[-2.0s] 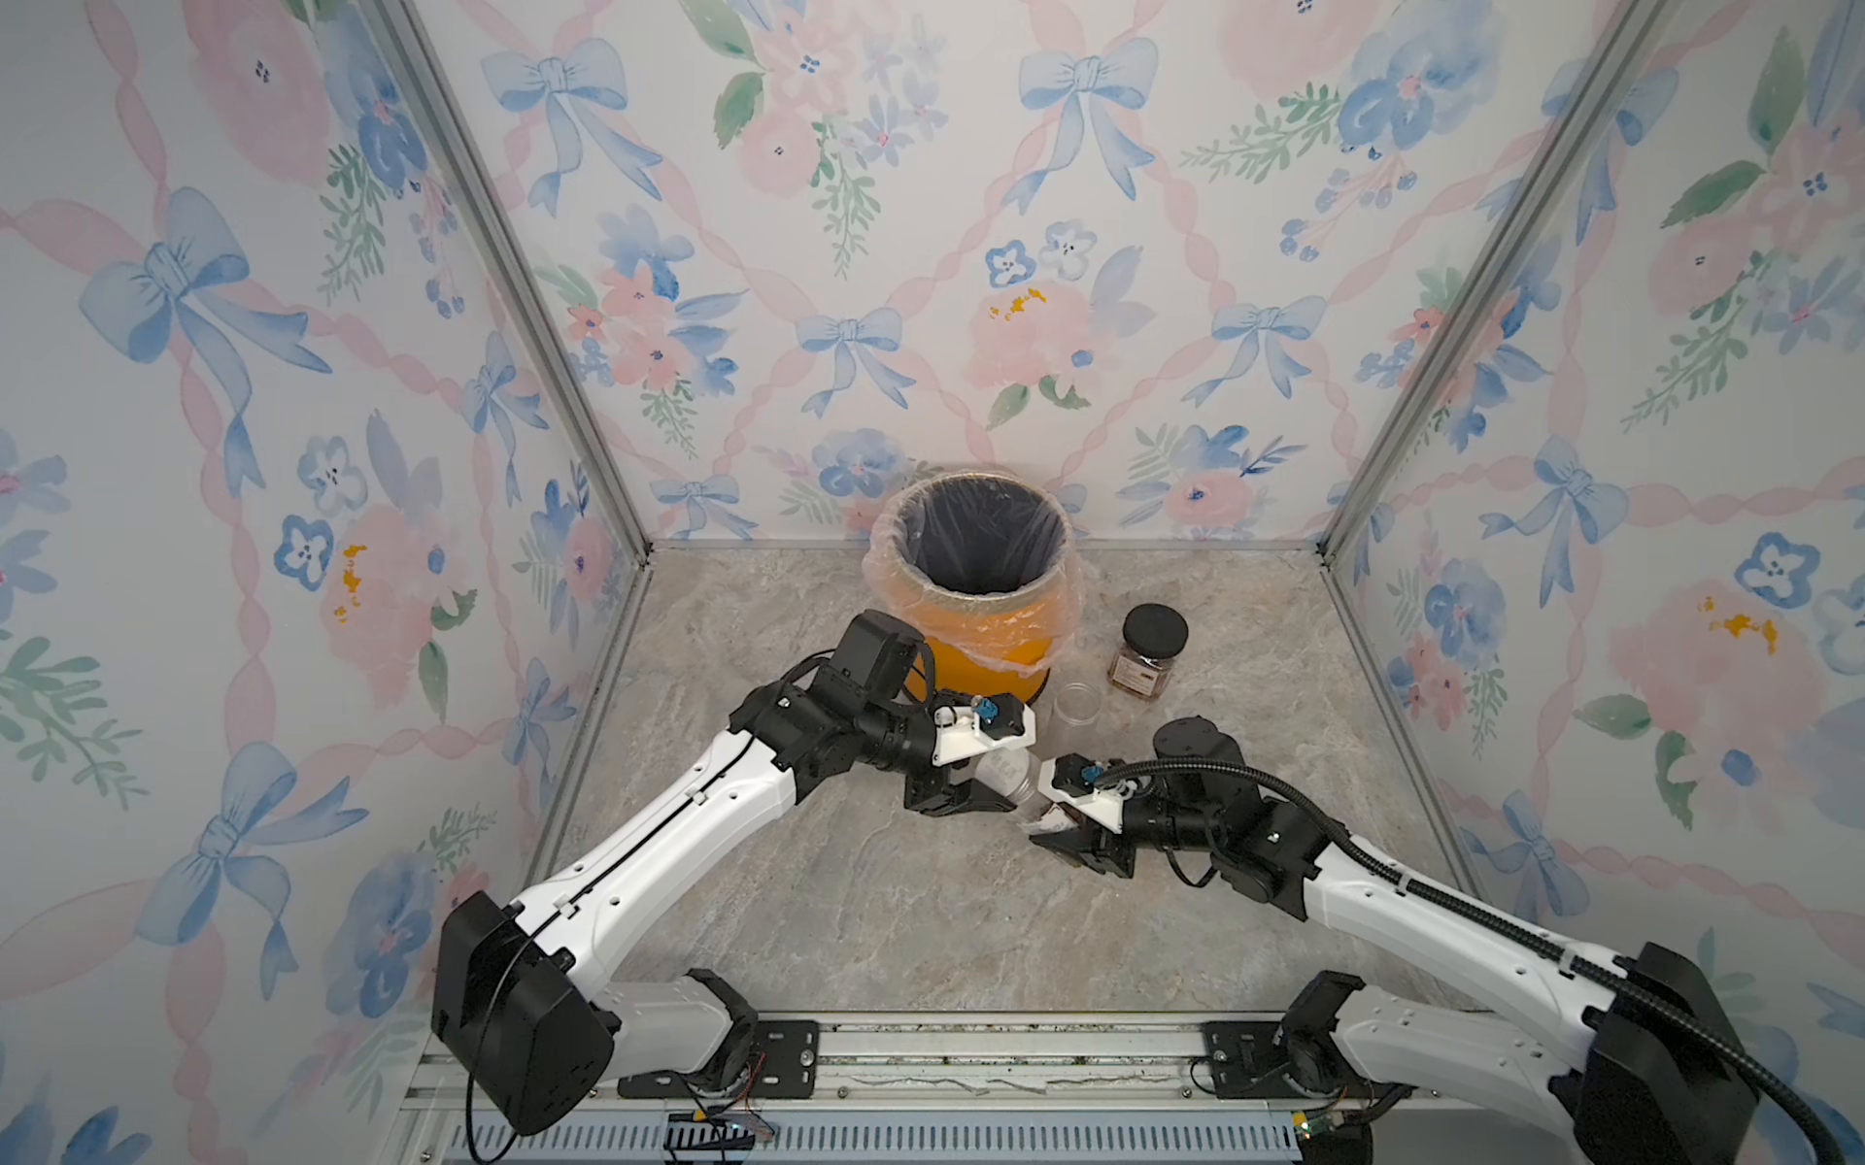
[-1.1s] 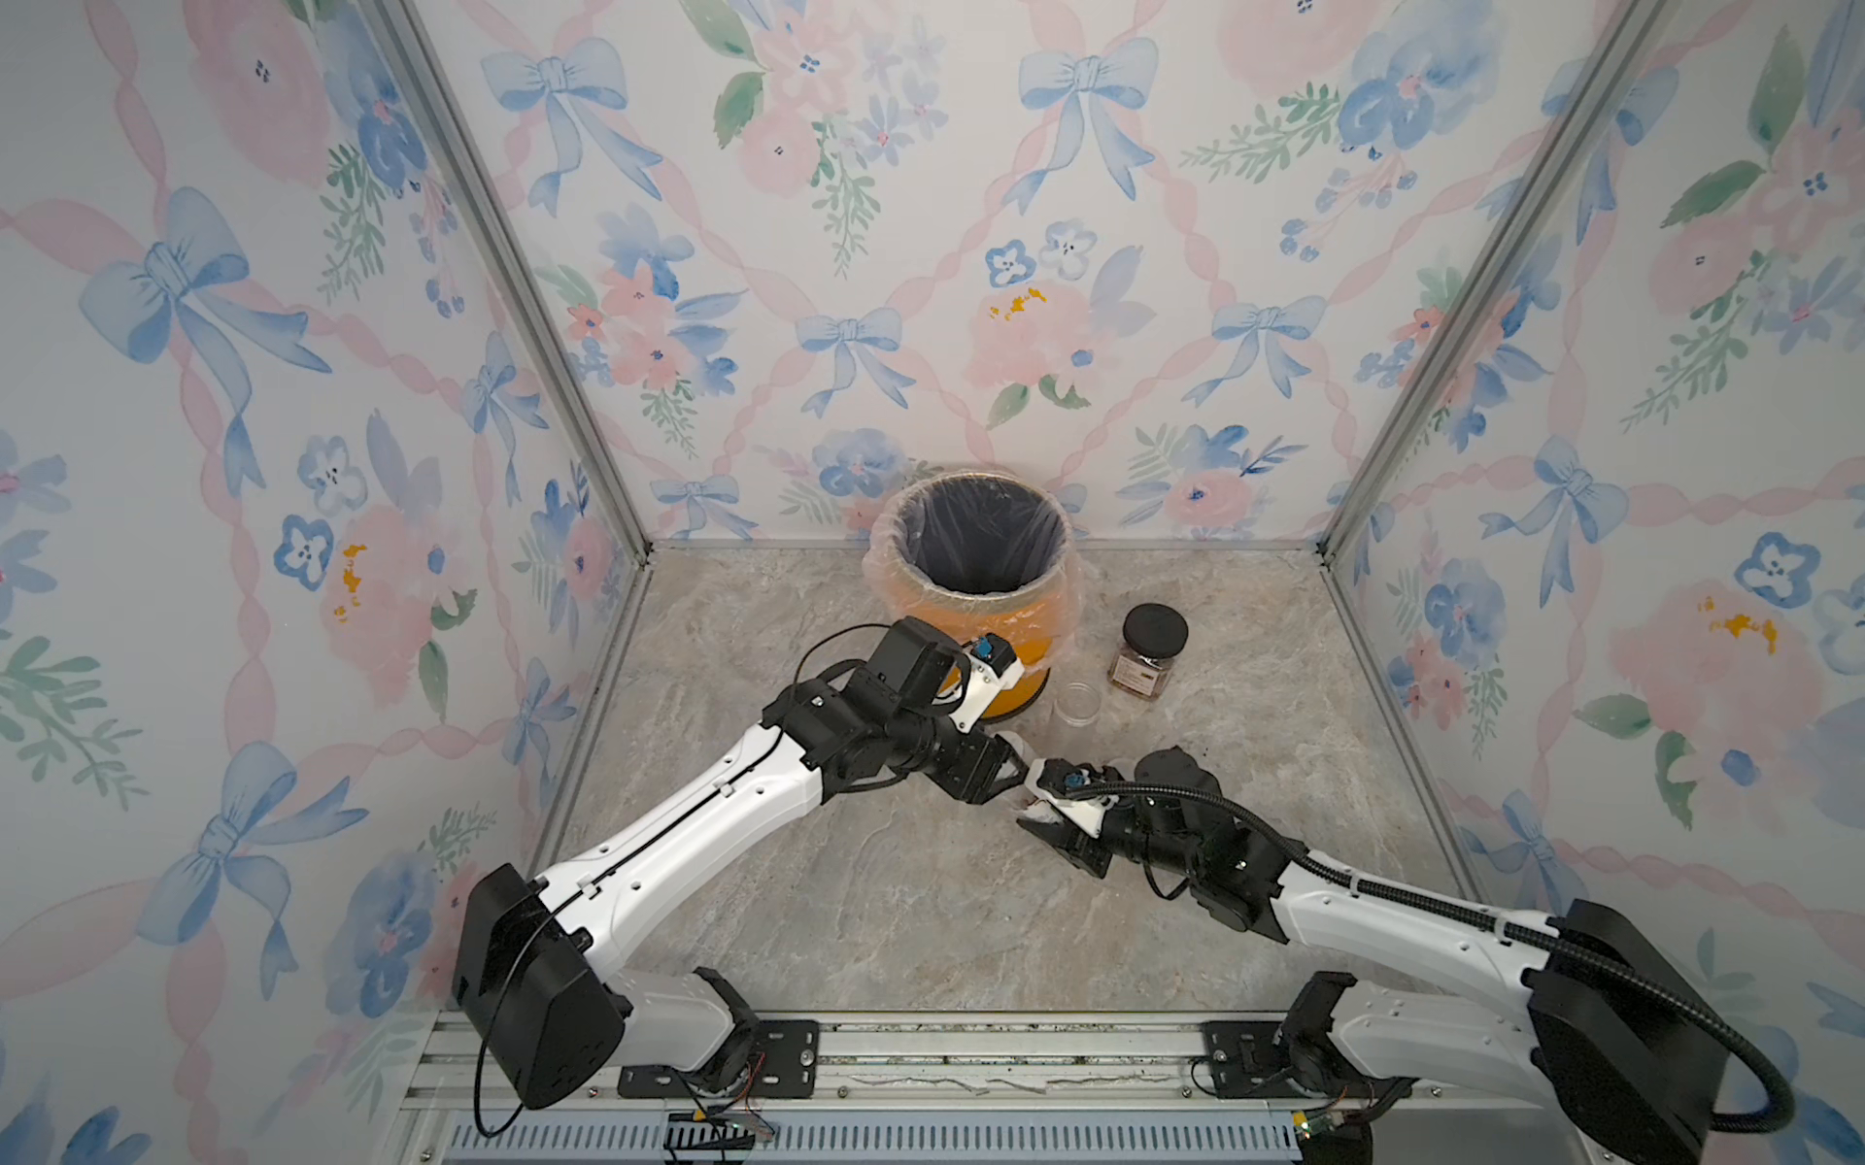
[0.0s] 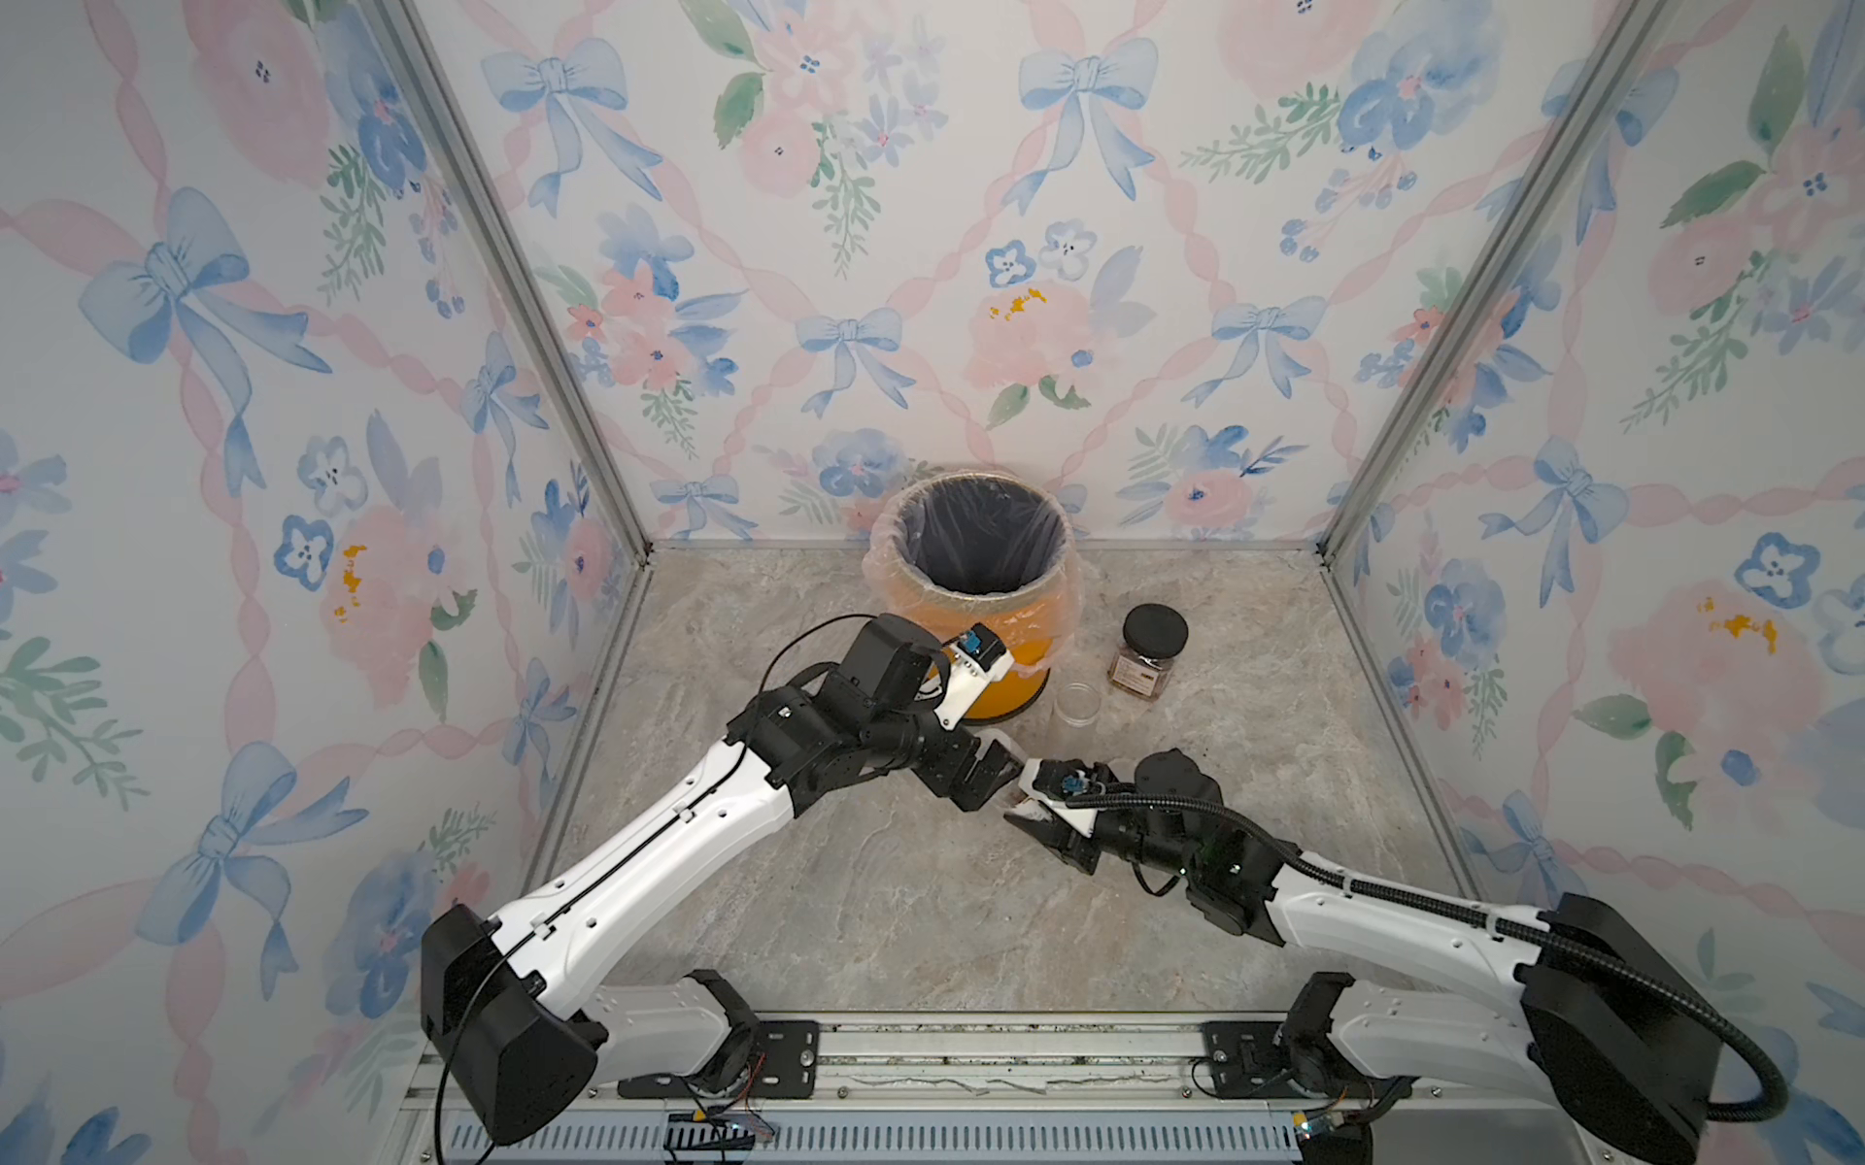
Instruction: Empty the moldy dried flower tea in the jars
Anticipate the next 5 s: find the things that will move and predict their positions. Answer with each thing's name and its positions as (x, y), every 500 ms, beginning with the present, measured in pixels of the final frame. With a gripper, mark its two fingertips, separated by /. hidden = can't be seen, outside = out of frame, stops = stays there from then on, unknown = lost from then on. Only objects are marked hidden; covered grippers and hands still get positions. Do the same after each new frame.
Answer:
robot's left gripper: (961, 717)/(1019, 770) (963, 710)/(993, 802) (994, 724)/(996, 822) (1014, 751)/(1011, 834) (1020, 772)/(1017, 830) (1019, 773)/(1017, 830) (1016, 769)/(1015, 827) (1005, 757)/(1007, 813) (1002, 754)/(1003, 810) (1000, 743)/(1002, 810) (974, 706)/(981, 803)
robot's right gripper: (1006, 817)/(1022, 775) (1011, 816)/(1027, 773) (1019, 843)/(1028, 797) (1018, 842)/(1025, 794) (1018, 846)/(1024, 797) (1014, 854)/(1023, 780) (1021, 862)/(1031, 782) (1011, 850)/(1019, 785) (1006, 845)/(1012, 789) (1003, 839)/(1009, 790) (1023, 828)/(1030, 782)

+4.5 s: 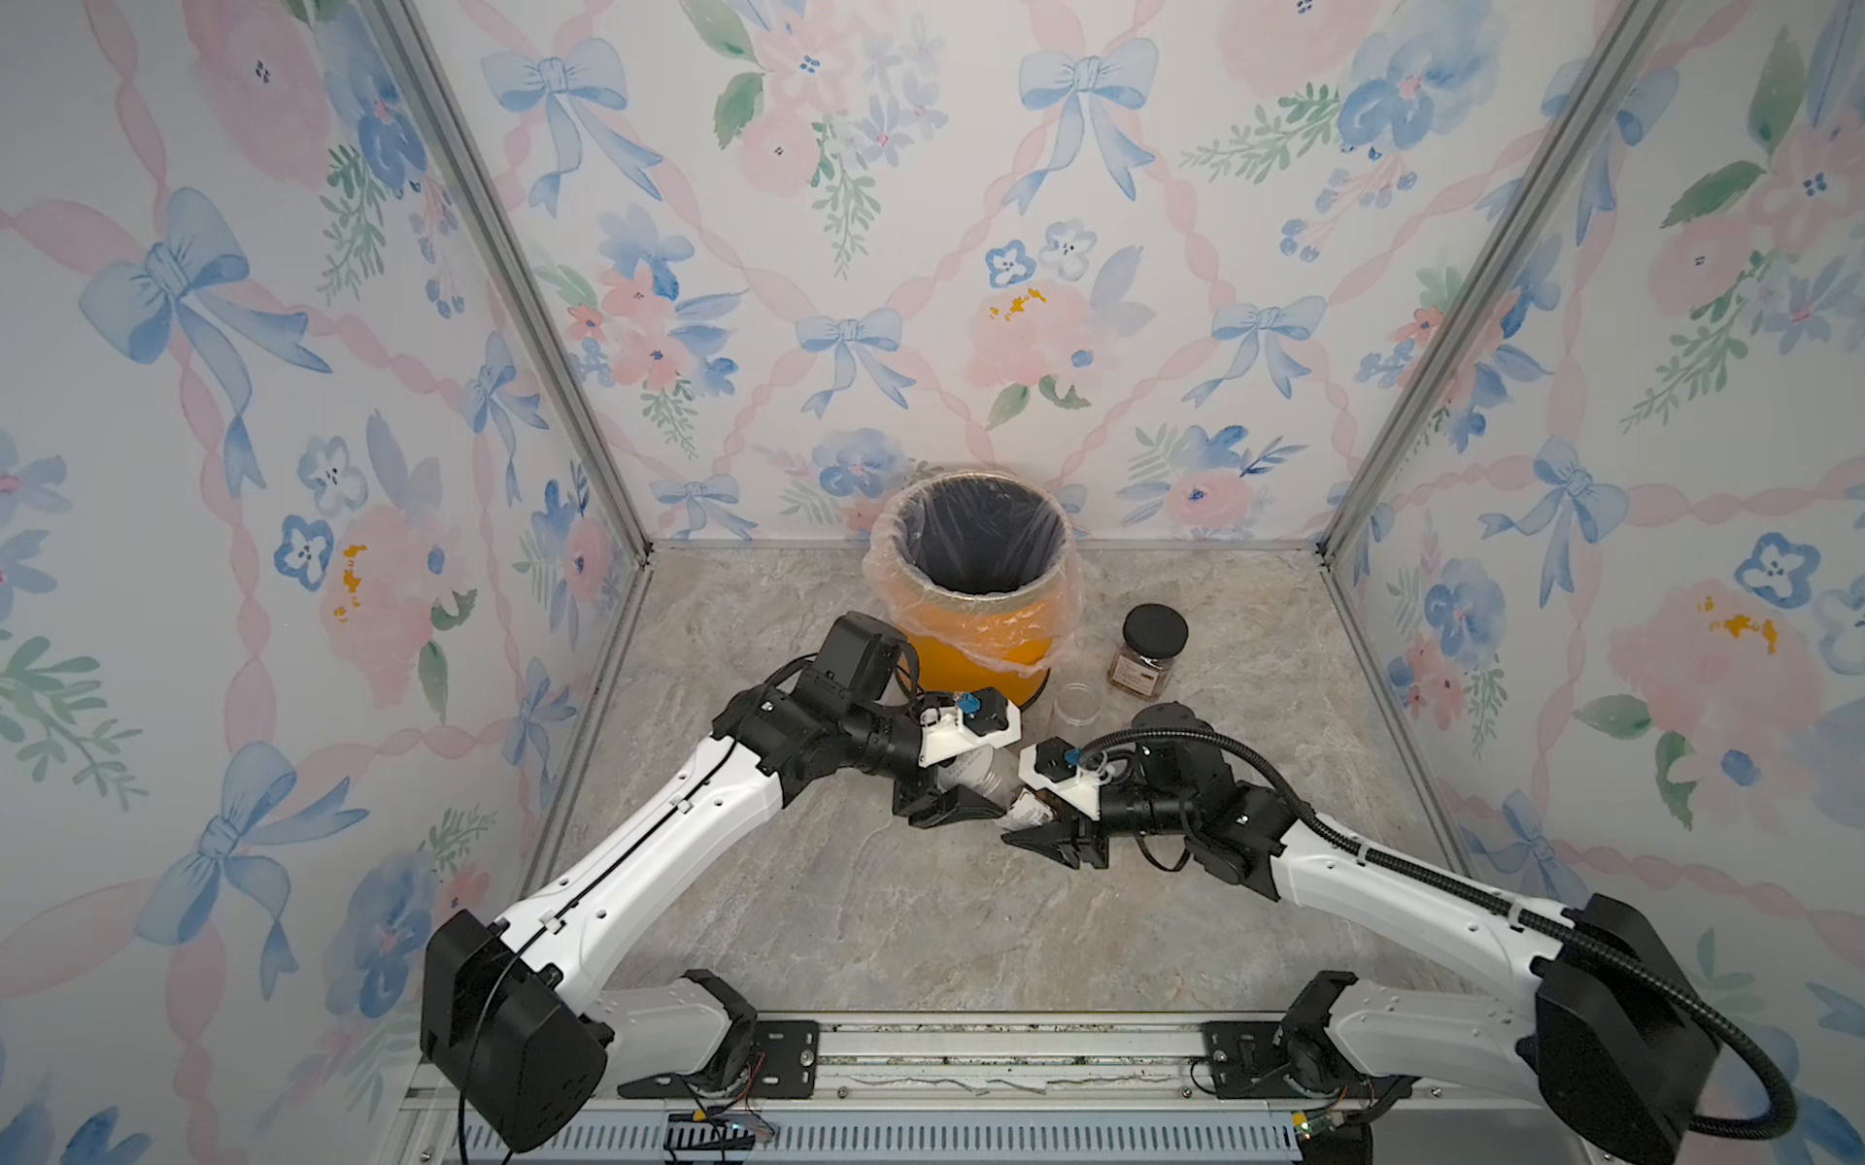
robot's left gripper: (1000, 748)/(1002, 811) (974, 707)/(982, 803) (984, 715)/(989, 801) (995, 742)/(997, 809) (994, 749)/(996, 801) (986, 741)/(1001, 788) (965, 750)/(999, 776) (950, 749)/(992, 758) (953, 715)/(1015, 757) (943, 647)/(993, 726) (977, 691)/(992, 791)

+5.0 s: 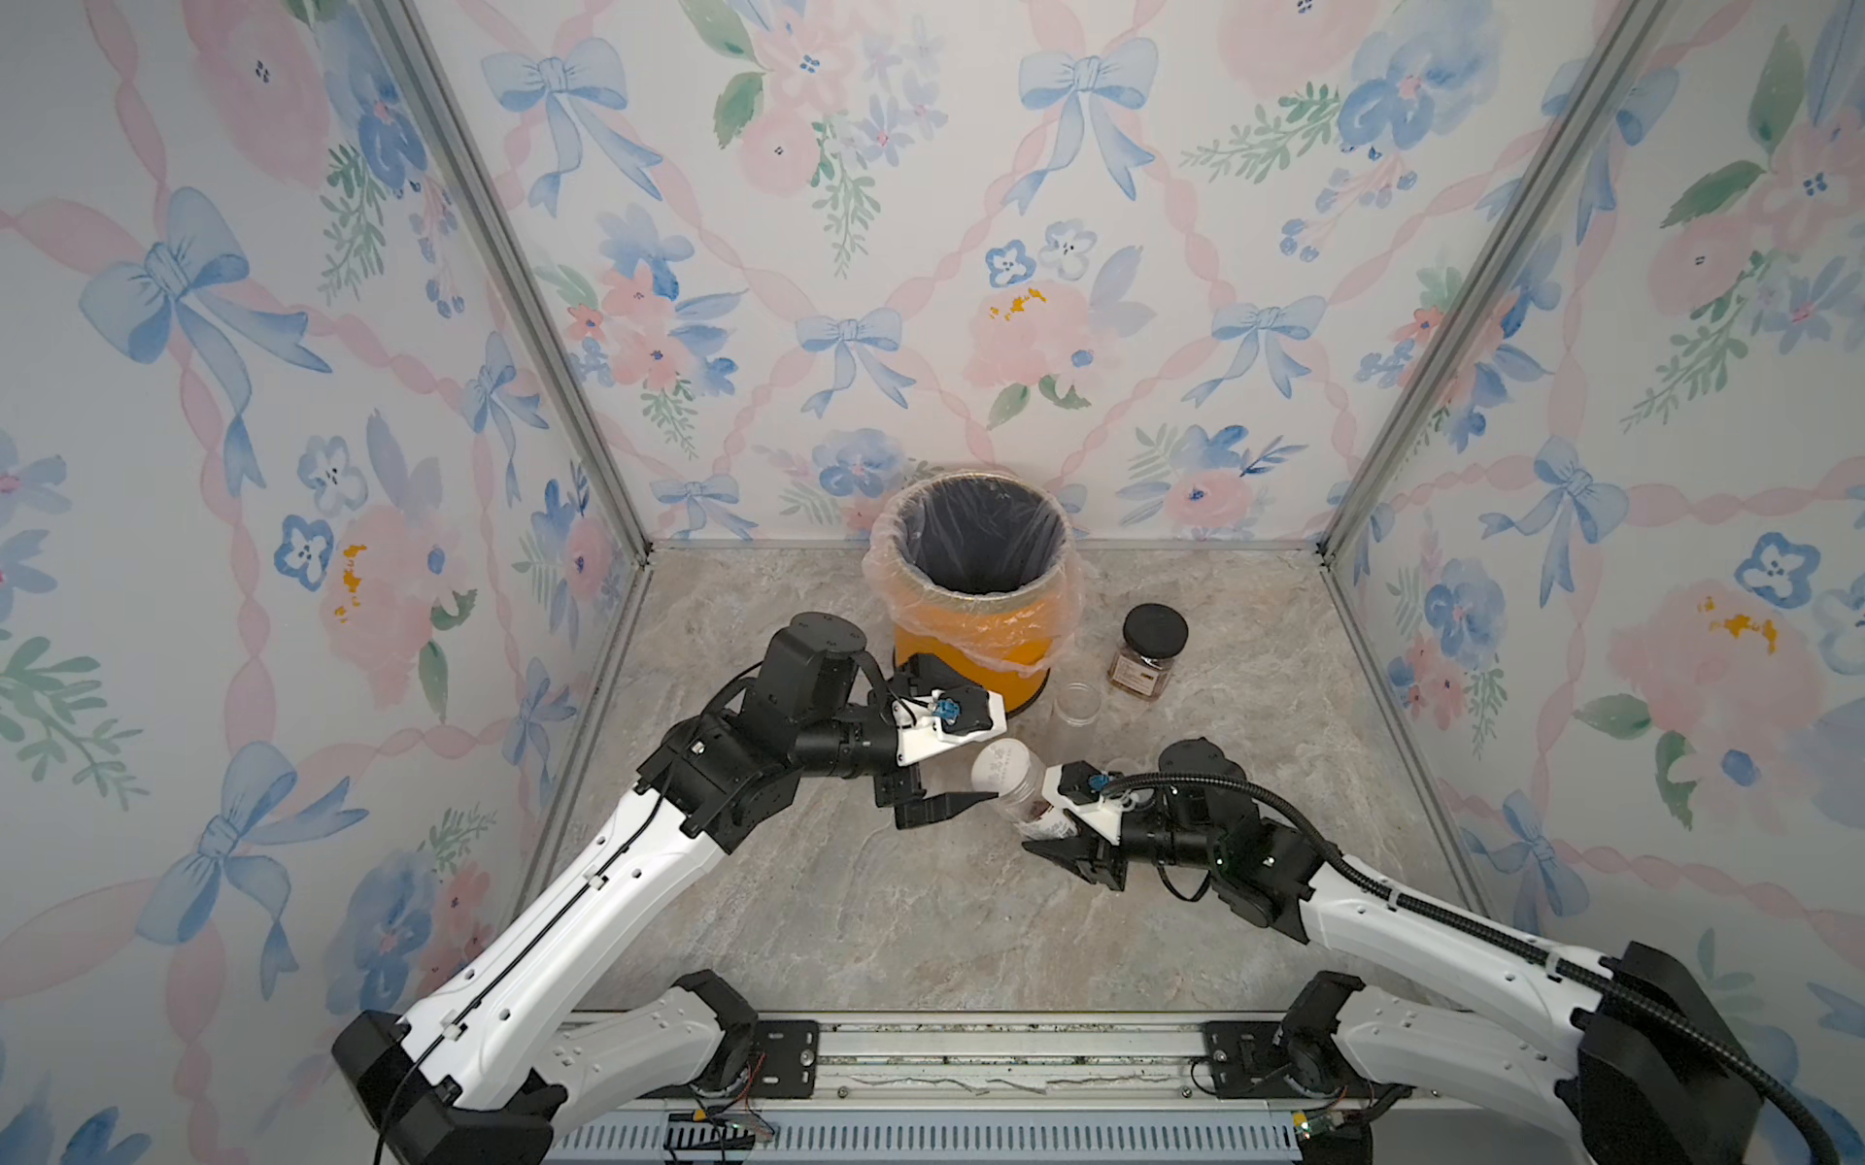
clear jar of dried flower tea: (1023, 789) (1019, 795) (1017, 799) (1017, 801) (1017, 799) (1012, 783) (1007, 775) (1007, 763) (1008, 752) (1016, 735) (1065, 633)
white round jar lid: (1002, 766) (997, 772) (993, 777) (991, 781) (991, 776) (988, 762) (986, 754) (985, 741) (981, 725) (925, 681) (886, 714)
robot's left gripper: (980, 693)/(993, 794) (1003, 726)/(1004, 826) (1005, 732)/(1007, 823) (1005, 748)/(1007, 816) (1005, 752)/(1008, 815) (989, 744)/(1012, 793) (966, 740)/(1010, 764) (961, 731)/(1008, 742) (962, 721)/(1007, 727) (913, 664)/(957, 667) (859, 704)/(906, 703)
robot's right gripper: (1025, 843)/(1034, 802) (1022, 847)/(1029, 804) (1022, 847)/(1028, 804) (1022, 846)/(1028, 803) (1022, 845)/(1029, 801) (1011, 829)/(1025, 788) (998, 813)/(1018, 776) (995, 802)/(1018, 766) (996, 793)/(1020, 759) (1004, 791)/(1029, 757) (1057, 681)/(1090, 647)

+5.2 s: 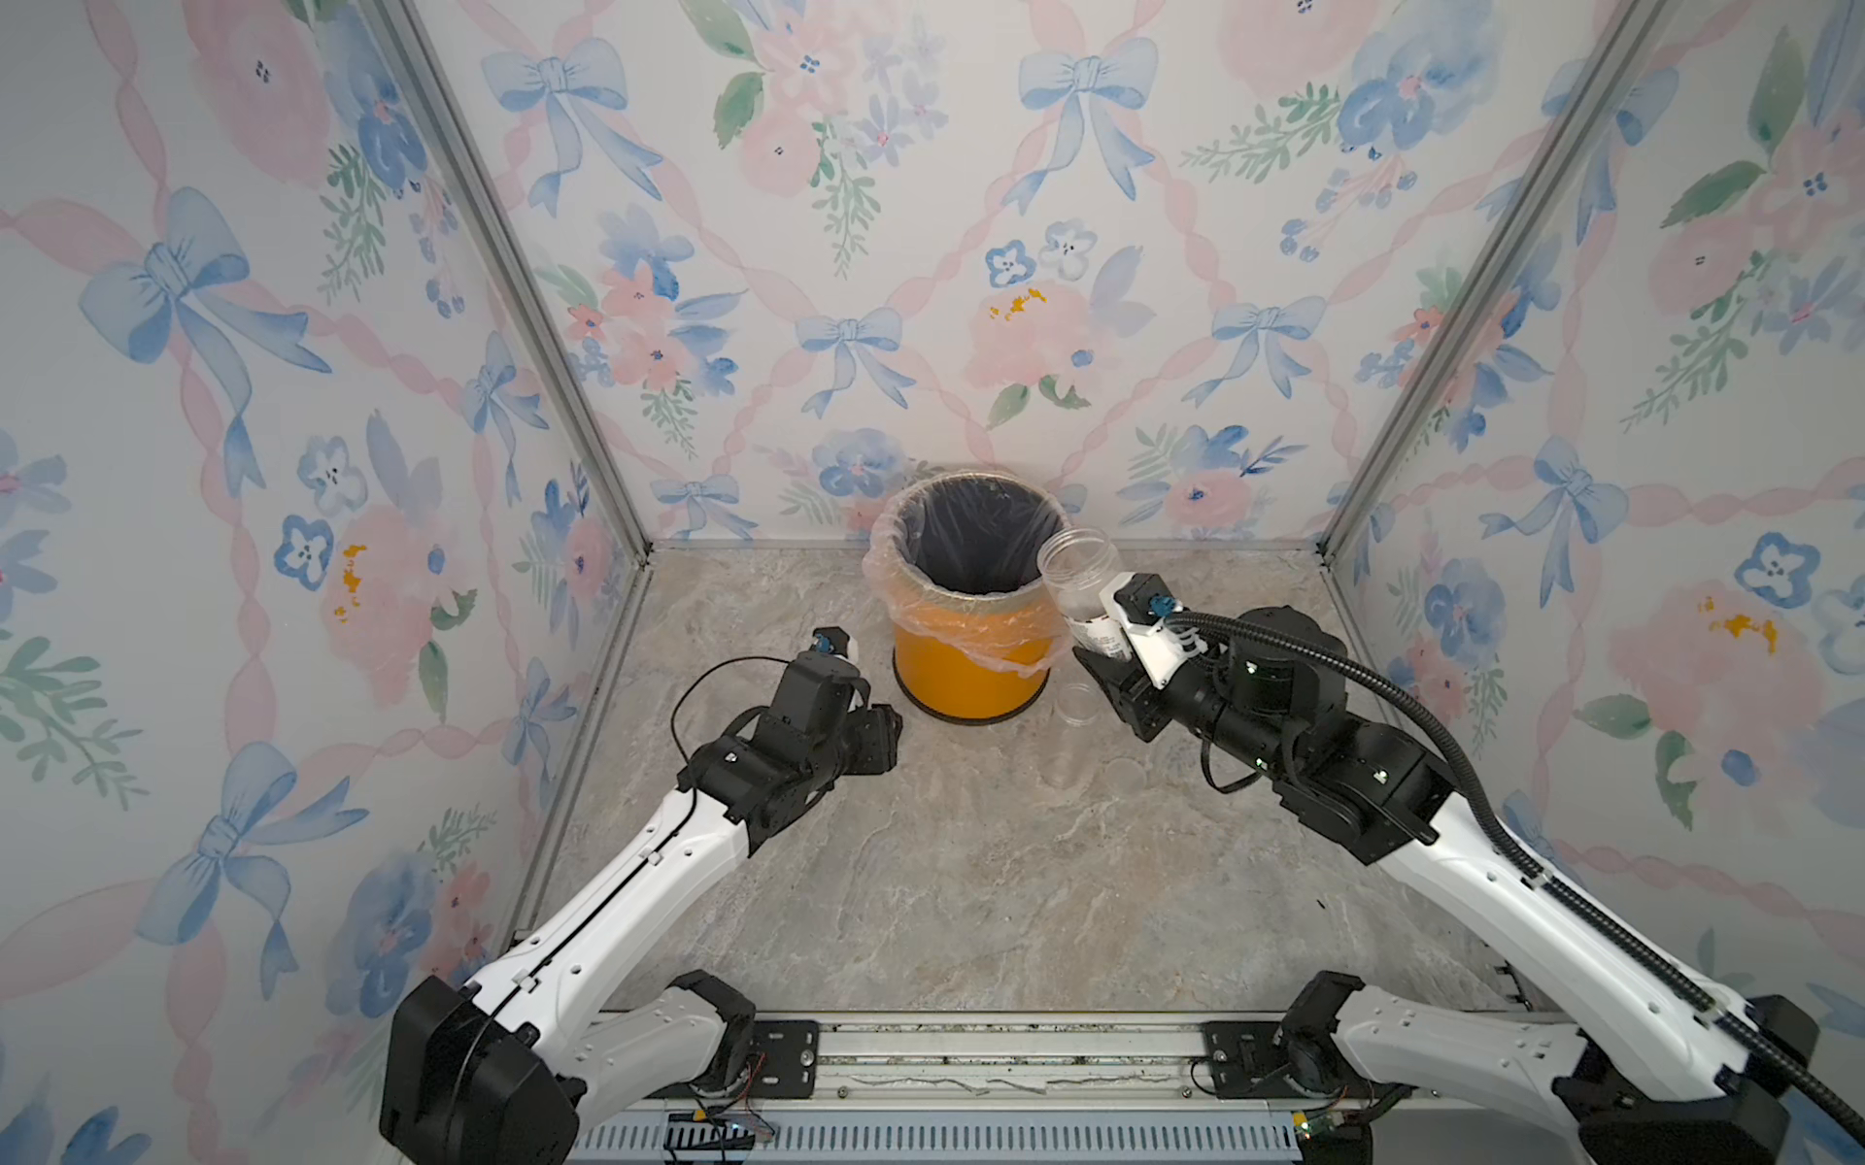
clear jar of dried flower tea: (1087, 585) (1058, 539) (1052, 530) (1083, 532) (1114, 534) (1137, 535) (1124, 531) (1112, 527) (1090, 524) (1053, 521) (1035, 516)
white round jar lid: (880, 740) hidden hidden hidden hidden hidden hidden hidden (968, 783) stops
robot's left gripper: (848, 725)/(896, 724) (855, 777)/(902, 778) (861, 803)/(906, 807) (877, 800)/(922, 806) (812, 721)/(858, 720) (913, 740)/(956, 753) (948, 773)/(994, 792) (941, 728)/(1012, 749) (888, 673)/(964, 686) (875, 691)/(951, 702) (868, 698)/(944, 708)
robot's right gripper: (1078, 649)/(1112, 617) (1091, 597)/(1122, 564) (1094, 573)/(1117, 537) (1085, 573)/(1109, 537) (1107, 580)/(1144, 554) (1120, 592)/(1158, 567) (1132, 602)/(1170, 578) (1127, 613)/(1164, 588) (1113, 577)/(1144, 544) (1111, 559)/(1128, 521) (1108, 536)/(1112, 496)

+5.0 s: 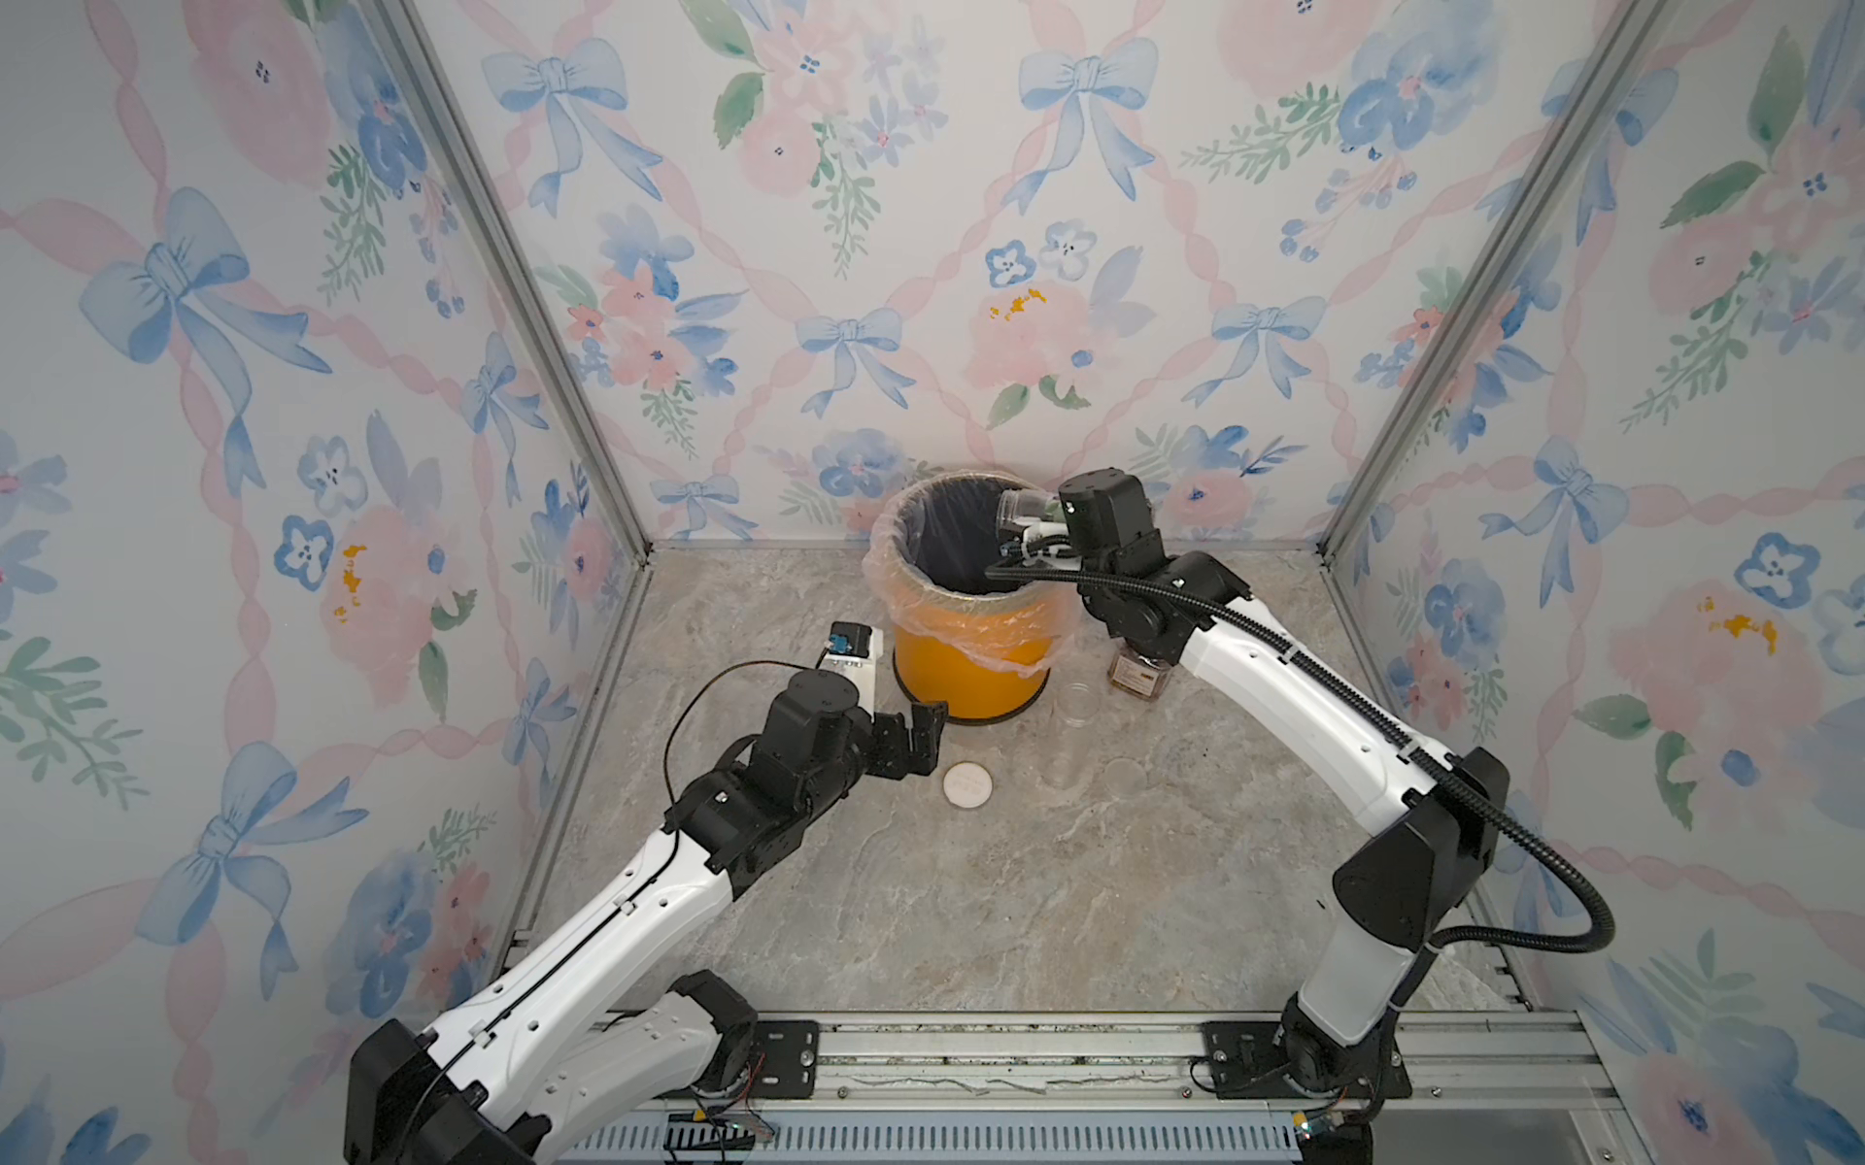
clear jar of dried flower tea: (1035, 516) (1020, 524) (1014, 524) (1004, 512) (998, 526) (999, 523) (1004, 514) (1026, 508) stops
robot's left gripper: (868, 698)/(944, 708) (864, 706)/(939, 716) (863, 710)/(938, 720) (861, 714)/(934, 724) (858, 721)/(931, 730) (856, 722)/(928, 731) (862, 606)/(910, 594) (927, 520)/(953, 493) (974, 525)/(995, 500) (994, 523)/(1011, 504) (997, 521)/(1006, 511)
robot's right gripper: (1108, 536)/(1112, 496) (1094, 525)/(1086, 488) (1088, 517)/(1075, 481) (1076, 500)/(1060, 467) (1065, 507)/(1045, 479) (1067, 495)/(1047, 467) (1074, 491)/(1059, 460) (1093, 508)/(1090, 472) (1088, 518)/(1086, 482) stops

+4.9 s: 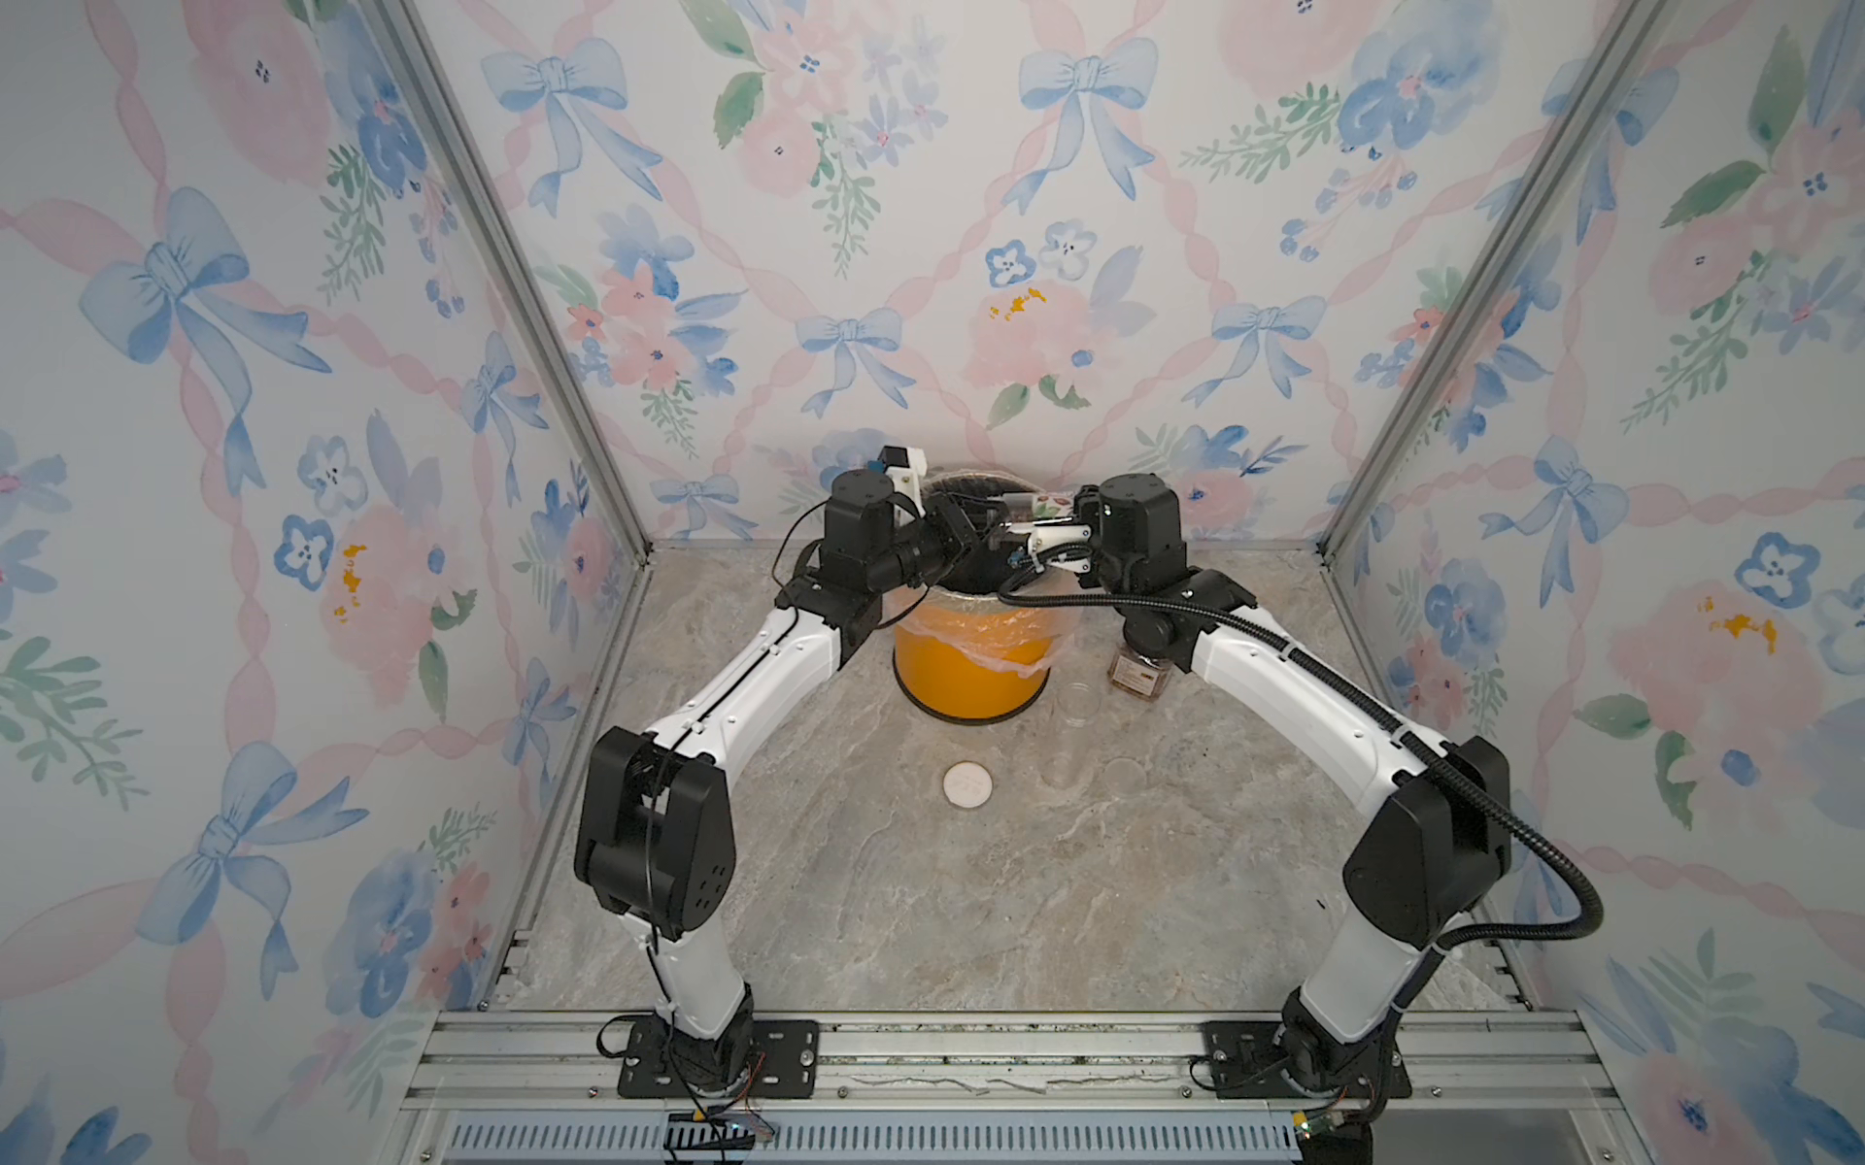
robot's right gripper: (1084, 525)/(1085, 488) (1076, 538)/(1081, 501) (1072, 547)/(1079, 494) (1068, 550)/(1079, 485) (1074, 552)/(1090, 478) (1085, 577)/(1106, 499) (1127, 521)/(1204, 481) (1114, 512)/(1133, 567) (1102, 497)/(1100, 558) (1092, 474)/(1088, 530) (1085, 485)/(1084, 524)

